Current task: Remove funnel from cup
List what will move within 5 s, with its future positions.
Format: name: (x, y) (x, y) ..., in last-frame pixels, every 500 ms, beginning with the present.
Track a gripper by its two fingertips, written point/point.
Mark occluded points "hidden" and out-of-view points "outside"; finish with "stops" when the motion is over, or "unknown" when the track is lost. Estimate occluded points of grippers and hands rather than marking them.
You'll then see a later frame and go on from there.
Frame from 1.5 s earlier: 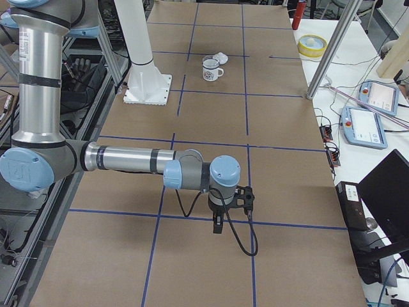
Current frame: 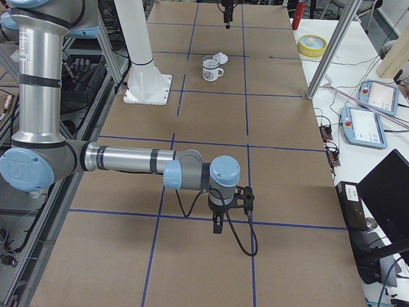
clear funnel: (210, 62) (210, 62) (210, 62) (210, 62) (210, 62) (210, 62) (210, 61) (209, 59) (219, 56) (234, 53) (249, 50)
robot's left gripper: (228, 27)/(225, 34) (219, 37)/(216, 45) (211, 52)/(209, 60) (211, 60)/(209, 67) (211, 65)/(209, 71) (210, 68)/(210, 71) (210, 68)/(210, 69) (207, 60)/(207, 60) (216, 45)/(216, 46) (238, 44)/(238, 44) (259, 47)/(260, 47)

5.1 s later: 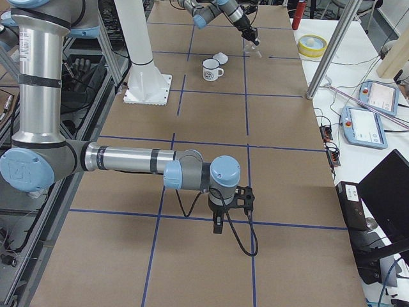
clear funnel: (252, 49) (256, 56) (260, 63) (258, 65) stops
robot's left gripper: (261, 48)/(262, 48) (266, 54)/(266, 54) (262, 60)/(262, 60) (259, 63)/(260, 63) (255, 64)/(262, 60) (247, 59)/(254, 57) (237, 53)/(242, 55) (230, 50)/(231, 56) (226, 49)/(227, 56) (224, 51)/(225, 58) (222, 54)/(222, 60)

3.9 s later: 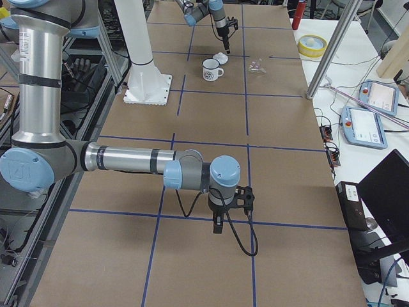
white cup lid: (220, 58) (220, 58) (220, 58) (220, 58) (220, 58) (220, 58) (220, 58) (220, 58) (220, 55) (220, 50) (217, 48)
robot's left gripper: (227, 49)/(227, 56) (225, 50)/(225, 57) (222, 54)/(222, 60) (221, 55)/(221, 60) (220, 55)/(220, 60) (219, 55)/(219, 60) (219, 55)/(219, 60) (219, 55)/(219, 59) (219, 56)/(219, 59) (219, 48)/(219, 51) (215, 38)/(215, 41)

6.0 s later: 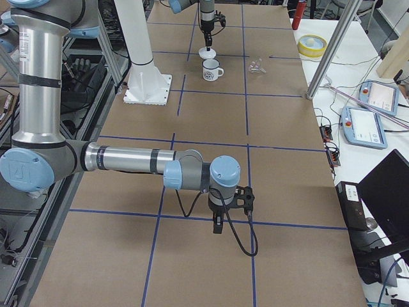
white cup lid: (207, 52) (208, 57) (209, 59) (210, 60) stops
robot's left gripper: (206, 50)/(207, 53) (208, 55)/(209, 58) (209, 57)/(210, 60) (209, 57)/(210, 60) (209, 58)/(210, 61) (210, 59)/(211, 62) (210, 59)/(211, 62) (210, 59)/(211, 62) (210, 59)/(211, 62) (209, 55)/(212, 63) (212, 51)/(214, 59)

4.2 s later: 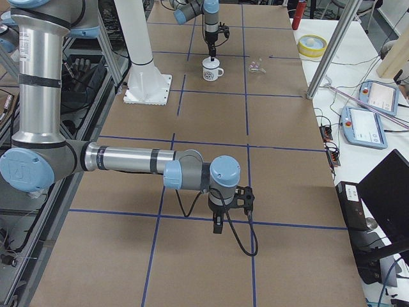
robot's left gripper: (210, 59)/(211, 63) (209, 55)/(212, 63) (219, 46)/(219, 53) (239, 29)/(236, 37) (245, 15)/(242, 20) (240, 0)/(237, 6) outside/(231, 1) outside/(228, 1) stops

